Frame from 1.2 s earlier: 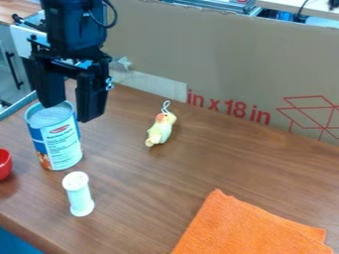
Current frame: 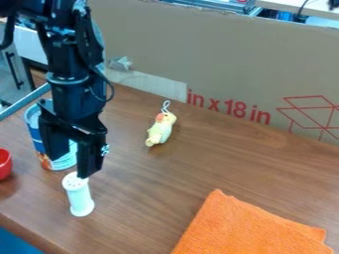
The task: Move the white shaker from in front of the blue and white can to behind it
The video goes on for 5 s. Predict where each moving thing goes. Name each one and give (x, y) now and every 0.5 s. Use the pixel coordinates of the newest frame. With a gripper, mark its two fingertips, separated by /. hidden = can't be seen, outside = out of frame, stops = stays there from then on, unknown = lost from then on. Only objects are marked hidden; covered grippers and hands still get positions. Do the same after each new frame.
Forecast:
white shaker: (78, 194) (78, 194) (76, 194) (84, 173) (79, 86) (54, 57) (38, 81) (43, 96) (42, 99) (42, 103) (41, 106)
black robot gripper: (58, 156)/(88, 174) (56, 174)/(84, 191) (57, 187)/(80, 201) (68, 167)/(87, 179) (61, 83)/(82, 91) (36, 56)/(57, 60) (23, 79)/(42, 82) (24, 82)/(44, 86) (15, 67)/(39, 72) (6, 53)/(33, 59) (0, 61)/(16, 68)

